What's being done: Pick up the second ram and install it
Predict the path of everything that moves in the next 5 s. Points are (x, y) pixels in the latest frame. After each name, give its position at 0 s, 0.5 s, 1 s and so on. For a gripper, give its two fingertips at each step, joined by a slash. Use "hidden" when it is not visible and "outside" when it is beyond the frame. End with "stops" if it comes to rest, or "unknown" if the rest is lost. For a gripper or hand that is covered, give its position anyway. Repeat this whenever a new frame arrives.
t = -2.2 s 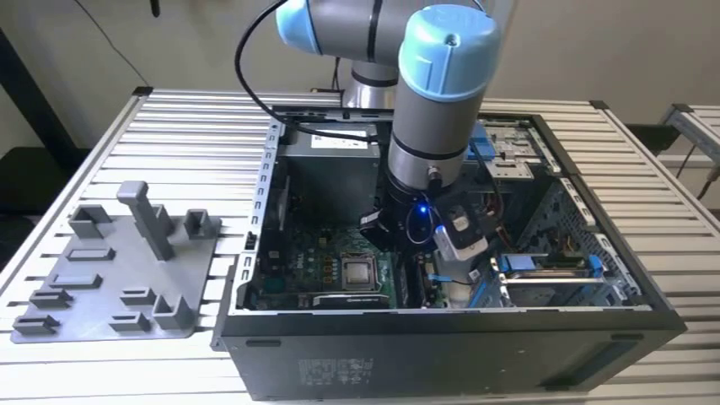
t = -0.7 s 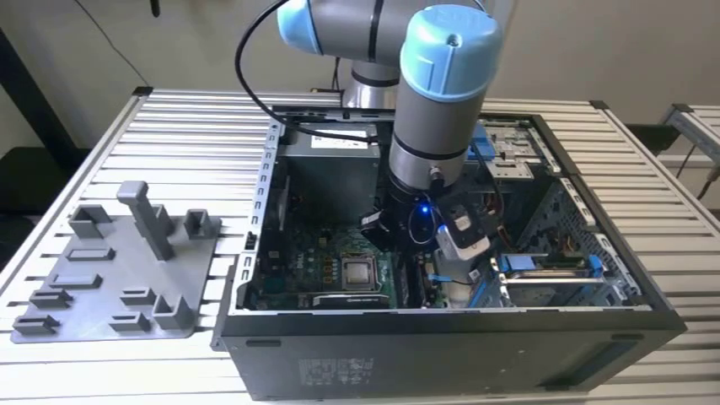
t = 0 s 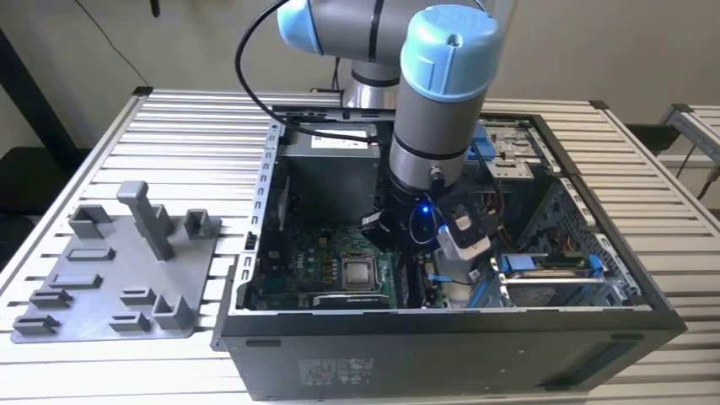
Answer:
gripper: (406, 262)/(403, 262) (406, 262)/(403, 262) (406, 262)/(403, 262) (406, 262)/(403, 262) (406, 262)/(403, 262) (406, 262)/(403, 262) (406, 264)/(402, 264) (406, 264)/(402, 264) (409, 263)/(400, 263) (411, 254)/(402, 254) (413, 247)/(404, 247)

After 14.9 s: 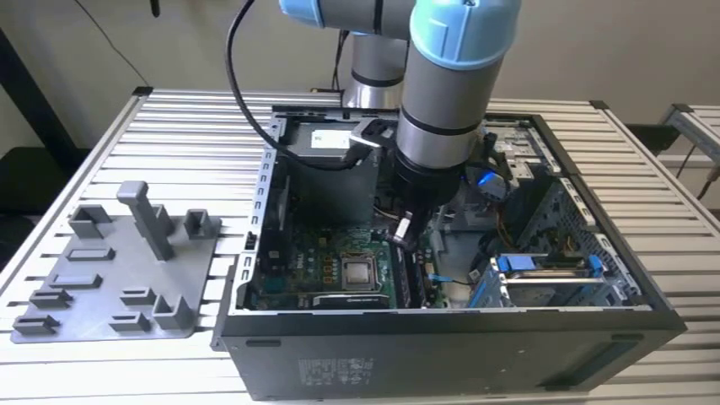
gripper: (410, 247)/(410, 247) (409, 247)/(409, 248) (409, 248)/(409, 248) (408, 248)/(408, 248) (407, 249)/(407, 249) (407, 249)/(407, 249) (408, 252)/(409, 252) (408, 256)/(408, 256) (407, 260)/(407, 260) (406, 263)/(406, 263) (408, 254)/(408, 255)

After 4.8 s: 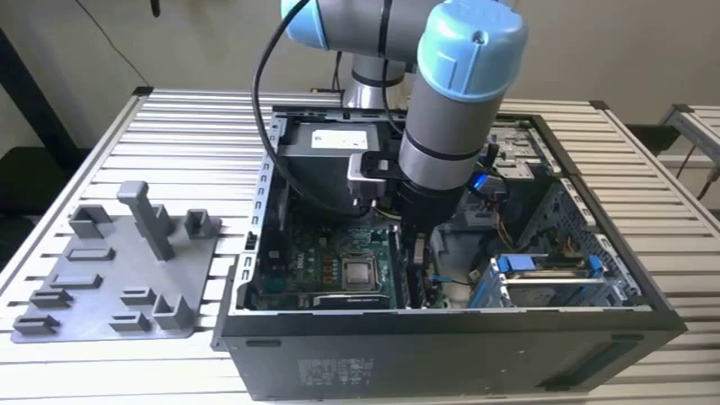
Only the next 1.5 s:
gripper: (407, 258)/(407, 258) (410, 248)/(410, 249) (412, 238)/(412, 238) (413, 233)/(413, 234)

